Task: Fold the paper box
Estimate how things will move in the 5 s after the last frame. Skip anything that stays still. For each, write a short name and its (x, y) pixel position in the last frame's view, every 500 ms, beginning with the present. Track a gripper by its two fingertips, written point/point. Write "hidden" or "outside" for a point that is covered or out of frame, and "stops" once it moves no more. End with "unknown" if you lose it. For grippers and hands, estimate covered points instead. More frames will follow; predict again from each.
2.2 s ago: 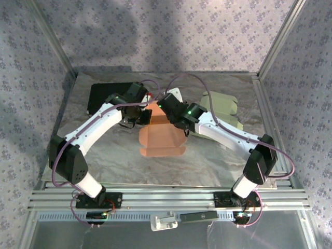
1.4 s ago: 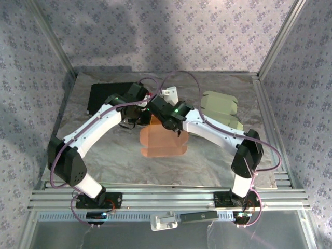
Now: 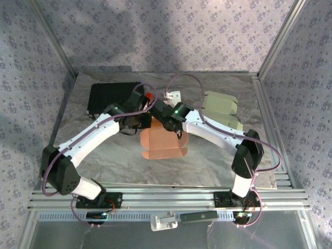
orange paper box: (163, 132) (163, 133) (162, 133) (161, 134) (161, 134) (163, 135) (162, 134) (160, 134) (160, 133) (169, 133) (175, 126)
robot's left gripper: (147, 123)/(147, 123) (142, 115)/(151, 115) (144, 113)/(150, 113) (148, 109)/(149, 110) (147, 108)/(148, 108) (139, 108)/(153, 109) (143, 109)/(153, 111) (149, 106)/(149, 106) (143, 104)/(151, 105) (137, 113)/(151, 112) (151, 139)/(164, 137)
robot's right gripper: (179, 112)/(180, 112) (181, 114)/(182, 114) (181, 115)/(181, 115) (180, 116)/(181, 116) (180, 117)/(181, 117) (183, 119)/(183, 119) (183, 119)/(184, 119) (180, 119)/(181, 119) (180, 119)/(181, 119) (193, 126)/(194, 126) (195, 132)/(196, 132)

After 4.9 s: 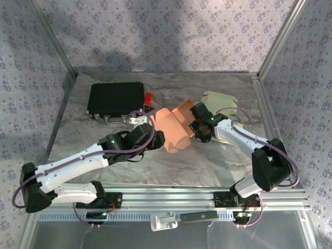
orange paper box: (175, 126) (175, 123) (175, 121) (167, 119) (166, 125) (165, 132) (164, 137) (163, 136) (163, 136) (163, 133) (162, 129)
robot's left gripper: (148, 139)/(161, 136) (156, 136)/(165, 134) (163, 132)/(165, 132) (156, 125)/(156, 125) (152, 127)/(152, 127) (156, 126)/(157, 129) (149, 113)/(157, 121) (130, 137)/(143, 139) (141, 136)/(147, 137) (145, 131)/(147, 131) (146, 120)/(147, 120)
robot's right gripper: (196, 131)/(197, 132) (193, 132)/(193, 133) (190, 134)/(190, 134) (181, 121)/(190, 134) (186, 117)/(198, 123) (187, 127)/(199, 129) (185, 127)/(198, 126) (175, 121)/(186, 117) (173, 121)/(181, 117) (173, 122)/(178, 120) (176, 120)/(177, 120)

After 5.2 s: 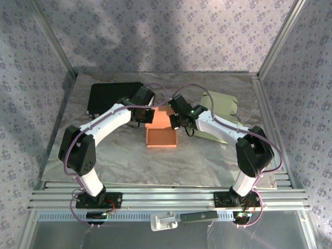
orange paper box: (161, 127) (162, 128) (163, 128) (164, 130) (164, 133) (164, 135) (166, 136) (168, 136) stops
robot's left gripper: (147, 118)/(147, 118) (148, 118)/(148, 118) (149, 118)/(150, 118) (152, 122)/(154, 122) (152, 127)/(155, 127) stops
robot's right gripper: (177, 120)/(177, 120) (176, 122)/(177, 122) (176, 122)/(176, 122) (179, 126)/(180, 126) (180, 127)/(180, 127) (179, 129)/(181, 129) (174, 130)/(184, 129) (175, 131)/(187, 131) (207, 117)/(215, 126) (186, 122)/(191, 130) (180, 124)/(183, 129)

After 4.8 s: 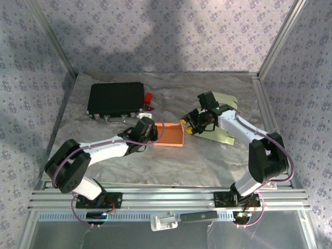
robot's left gripper: (154, 129)/(155, 129) (154, 129)/(155, 129) (154, 129)/(156, 129) (152, 135)/(158, 134) (144, 139)/(156, 137) (138, 120)/(145, 115) (150, 128)/(155, 125) (136, 133)/(142, 128) (142, 136)/(149, 131) (145, 135)/(149, 132) (147, 137)/(150, 135)
robot's right gripper: (182, 123)/(186, 130) (179, 123)/(182, 128) (180, 127)/(183, 133) (181, 130)/(184, 134) (181, 129)/(184, 134) (182, 129)/(185, 134) (179, 126)/(183, 130) (169, 120)/(173, 122) (174, 120)/(180, 123) (173, 127)/(179, 129) (174, 130)/(179, 132)

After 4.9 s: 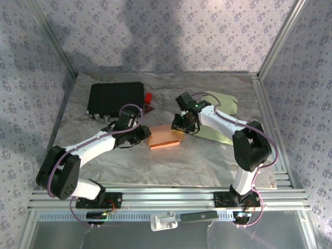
orange paper box: (164, 136) (163, 138) (160, 138) (159, 139) (159, 139) (160, 139) (159, 137) (157, 136) (156, 133) (157, 132) (164, 135)
robot's left gripper: (147, 136)/(150, 134) (146, 139)/(149, 137) (145, 139)/(148, 137) (141, 139)/(147, 135) (144, 140)/(147, 138) (145, 139)/(146, 138) (144, 138)/(145, 138) (143, 137)/(143, 137) (142, 137)/(142, 137) (138, 133)/(149, 133) (153, 137)/(161, 150)
robot's right gripper: (174, 130)/(179, 131) (176, 132)/(180, 134) (177, 134)/(182, 135) (175, 138)/(182, 139) (172, 139)/(179, 140) (173, 139)/(178, 140) (172, 137)/(182, 140) (165, 136)/(174, 140) (161, 132)/(168, 136) (162, 128)/(165, 133) (170, 129)/(174, 136)

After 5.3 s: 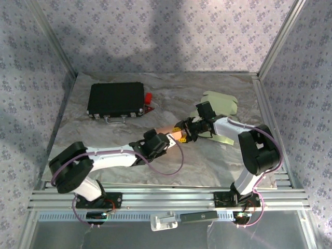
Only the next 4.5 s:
orange paper box: (169, 137) (171, 139) (168, 147) (165, 148) stops
robot's left gripper: (155, 134)/(161, 146) (160, 136)/(163, 143) (161, 146)/(163, 153) (155, 150)/(157, 157) (154, 149)/(156, 157) (154, 149)/(157, 157) (154, 149)/(157, 157) (154, 143)/(159, 152) (146, 143)/(153, 146) (145, 149)/(150, 150)
robot's right gripper: (173, 131)/(177, 139) (176, 131)/(180, 141) (197, 116)/(203, 125) (192, 133)/(202, 135) (180, 142)/(190, 141) (178, 142)/(187, 141) (177, 142)/(186, 141) stops

